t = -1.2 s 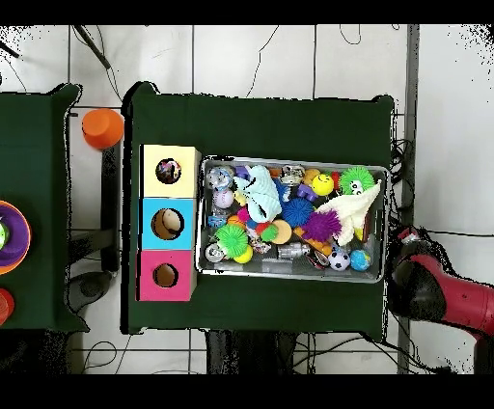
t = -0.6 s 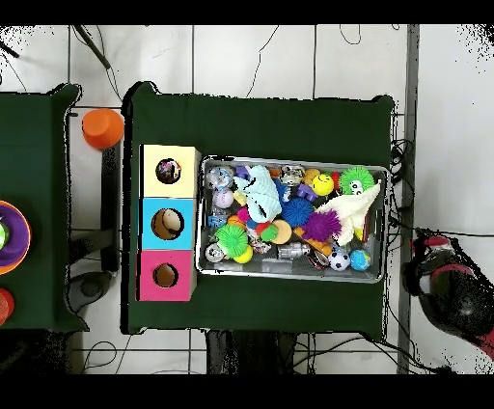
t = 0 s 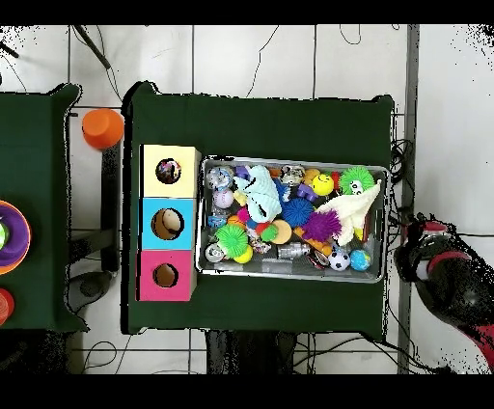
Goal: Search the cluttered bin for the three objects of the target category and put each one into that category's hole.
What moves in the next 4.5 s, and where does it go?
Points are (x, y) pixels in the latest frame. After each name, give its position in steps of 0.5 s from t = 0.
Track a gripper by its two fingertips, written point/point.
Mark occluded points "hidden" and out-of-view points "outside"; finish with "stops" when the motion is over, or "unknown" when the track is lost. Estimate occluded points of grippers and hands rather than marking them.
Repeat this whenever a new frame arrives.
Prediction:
cream cloth: (349, 210) (349, 210) (345, 210) (333, 201) (320, 189) (292, 172) (265, 169) (267, 172) (268, 172) (272, 171)
yellow smiley ball: (323, 184) (323, 184) (323, 184) (321, 179) (308, 175) (287, 146) (268, 101) (256, 83) hidden hidden
purple spiky ball: (322, 225) (322, 225) (322, 225) (319, 225) (312, 226) (313, 223) (318, 217) stops
crushed silver can: (292, 174) (292, 174) (292, 174) (290, 174) (283, 173) (276, 174) hidden hidden hidden hidden
small purple toy: (306, 192) (306, 192) (306, 192) (305, 192) (294, 190) (289, 189) hidden hidden hidden hidden
gripper: (421, 219)/(421, 234) (389, 212)/(389, 227) (360, 211)/(359, 223) (342, 194)/(340, 206) (326, 177)/(320, 189) (306, 159)/(297, 170) (279, 162)/(270, 173) (288, 168)/(277, 178) (288, 168)/(277, 178) (290, 164)/(281, 174)

